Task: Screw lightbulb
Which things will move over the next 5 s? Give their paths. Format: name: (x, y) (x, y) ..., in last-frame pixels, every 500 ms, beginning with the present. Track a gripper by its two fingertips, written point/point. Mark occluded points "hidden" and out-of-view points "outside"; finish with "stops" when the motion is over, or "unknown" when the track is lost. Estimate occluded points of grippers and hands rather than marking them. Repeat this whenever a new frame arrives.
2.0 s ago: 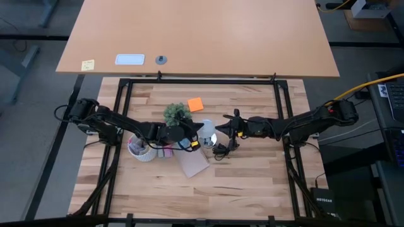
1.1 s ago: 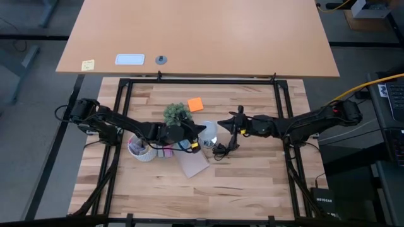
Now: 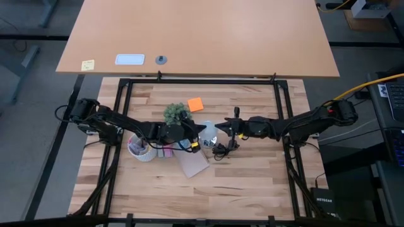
robot's left gripper: (206, 127)/(206, 127) (207, 127)/(207, 127) (208, 132)/(208, 132) (201, 142)/(201, 142) (200, 134)/(200, 134) (198, 128)/(198, 128) (197, 125)/(197, 125) (197, 133)/(197, 133) (202, 135)/(202, 135) (199, 128)/(199, 128) (198, 125)/(198, 125)

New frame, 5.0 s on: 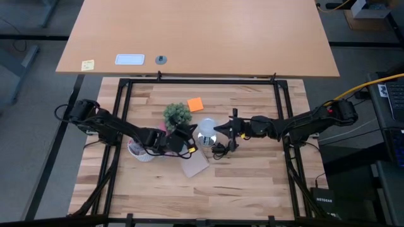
robot's left gripper: (198, 125)/(198, 125) (198, 137)/(198, 137) (202, 133)/(202, 133) (199, 126)/(199, 126) (197, 125)/(197, 125) (203, 139)/(203, 139) (204, 135)/(204, 135) (203, 133)/(203, 133) (199, 126)/(199, 126) (199, 133)/(199, 133) (205, 137)/(205, 137)
robot's right gripper: (214, 128)/(214, 127) (217, 121)/(217, 121) (217, 123)/(217, 122) (215, 131)/(215, 131) (216, 122)/(216, 121) (218, 121)/(218, 121) (218, 125)/(218, 124) (217, 127)/(217, 127) (216, 130)/(216, 130) (220, 118)/(220, 117) (218, 122)/(218, 122)

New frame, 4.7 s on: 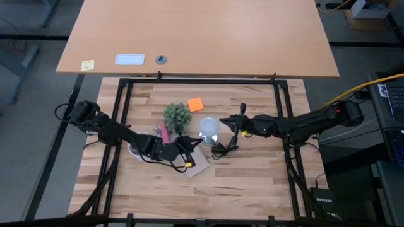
bundled black power cord: (224, 151) (221, 151) (218, 151) stops
robot's left gripper: (202, 139)/(202, 139) (204, 134)/(204, 134) (198, 124)/(198, 124) (197, 122)/(197, 122) (199, 131)/(199, 131) (200, 126)/(200, 126) (198, 119)/(198, 119) (196, 114)/(196, 114) (196, 121)/(196, 121) (201, 131)/(201, 131) (200, 126)/(200, 126)
robot's right gripper: (220, 119)/(220, 119) (217, 122)/(217, 122) (216, 130)/(216, 130) (215, 124)/(216, 124) (219, 114)/(219, 114) (216, 119)/(217, 119) (215, 125)/(215, 125) (214, 124)/(214, 123) (219, 111)/(219, 111) (217, 115)/(217, 115) (215, 122)/(215, 122)

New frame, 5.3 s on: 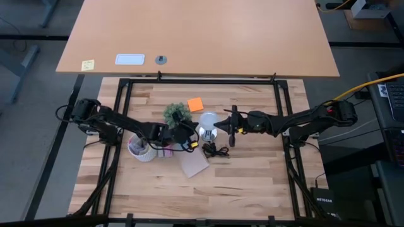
robot's right gripper: (214, 125)/(214, 125) (214, 121)/(214, 120) (215, 120)/(215, 120) (215, 121)/(215, 120) (215, 121)/(215, 121) (215, 121)/(215, 121) (215, 120)/(215, 120) (217, 113)/(217, 112) (217, 115)/(218, 114) (216, 121)/(216, 121) (215, 127)/(215, 126)

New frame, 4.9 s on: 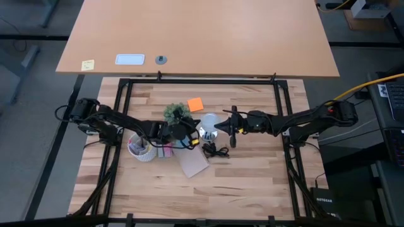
robot's left gripper: (200, 120)/(200, 120) (199, 122)/(199, 122) (200, 128)/(200, 128) (205, 133)/(205, 133) (203, 133)/(203, 133) (203, 133)/(203, 133) (203, 132)/(203, 132) (204, 130)/(204, 130) (203, 126)/(203, 126) (198, 122)/(198, 122) (198, 123)/(198, 123)
robot's right gripper: (215, 127)/(215, 127) (214, 125)/(214, 125) (217, 112)/(217, 112) (220, 115)/(220, 114) (220, 116)/(220, 116) (219, 117)/(219, 117) (220, 115)/(220, 115) (220, 115)/(220, 115) (217, 118)/(218, 118) (216, 125)/(216, 125) (216, 126)/(216, 126)

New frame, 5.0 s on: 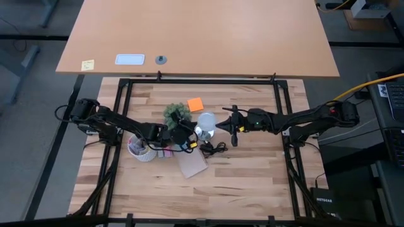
robot's left gripper: (198, 123)/(198, 123) (198, 127)/(198, 127) (198, 131)/(198, 131) (198, 131)/(198, 131) (194, 127)/(194, 127) (194, 130)/(194, 130) (194, 131)/(194, 131) (196, 133)/(196, 133) (198, 134)/(198, 134) (199, 133)/(199, 133) (199, 129)/(199, 129)
robot's right gripper: (216, 126)/(216, 126) (219, 115)/(220, 114) (220, 112)/(220, 112) (221, 113)/(221, 113) (221, 113)/(221, 113) (217, 118)/(217, 118) (217, 114)/(217, 114) (216, 117)/(216, 116) (218, 113)/(218, 113) (216, 118)/(216, 117) (215, 122)/(215, 122)

